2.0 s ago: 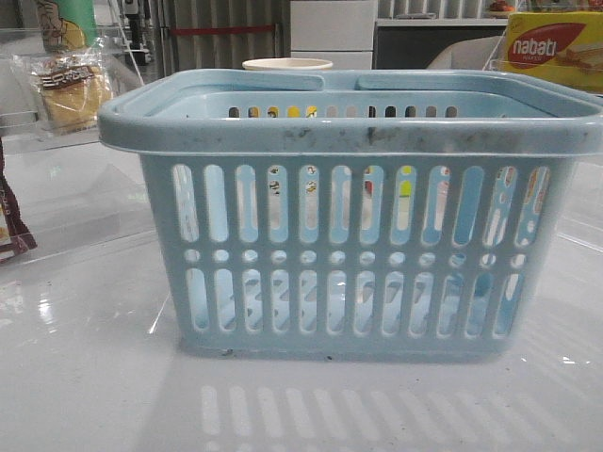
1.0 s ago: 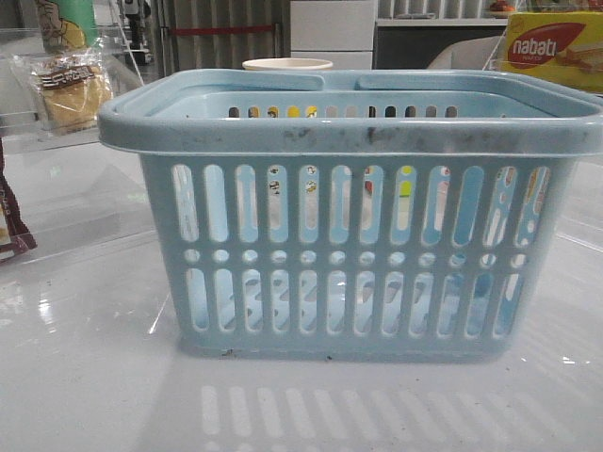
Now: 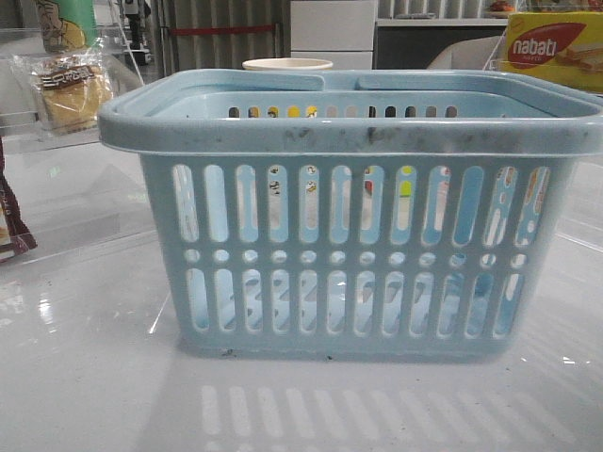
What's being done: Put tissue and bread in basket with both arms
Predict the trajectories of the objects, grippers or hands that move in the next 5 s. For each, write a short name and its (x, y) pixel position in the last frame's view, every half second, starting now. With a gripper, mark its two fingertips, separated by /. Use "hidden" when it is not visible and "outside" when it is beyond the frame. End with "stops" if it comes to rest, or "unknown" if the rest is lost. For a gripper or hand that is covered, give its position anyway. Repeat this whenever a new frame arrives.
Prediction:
black tissue pack: hidden hidden hidden hidden hidden hidden hidden hidden (565, 17) (423, 87) (438, 192)

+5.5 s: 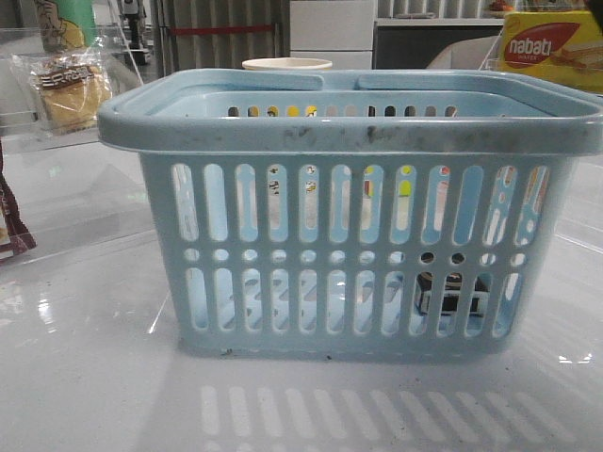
bread in clear wrapper: (69, 91) (69, 91) (69, 91) (69, 91) (69, 91) (69, 91) (68, 90) (67, 88) (63, 73) hidden (247, 2)
left gripper: outside outside outside outside (45, 39)/(0, 36) (68, 84)/(2, 79) (60, 81)/(19, 79) (51, 75)/(32, 75) (45, 57)/(32, 57) outside outside

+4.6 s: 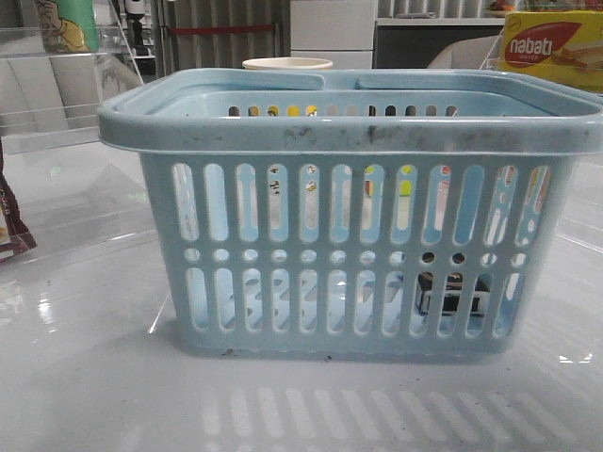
bread in clear wrapper: hidden (247, 2) (265, 32) (260, 217) (301, 220) (334, 220) (334, 220) (334, 220) (331, 221) (325, 222) (319, 224)

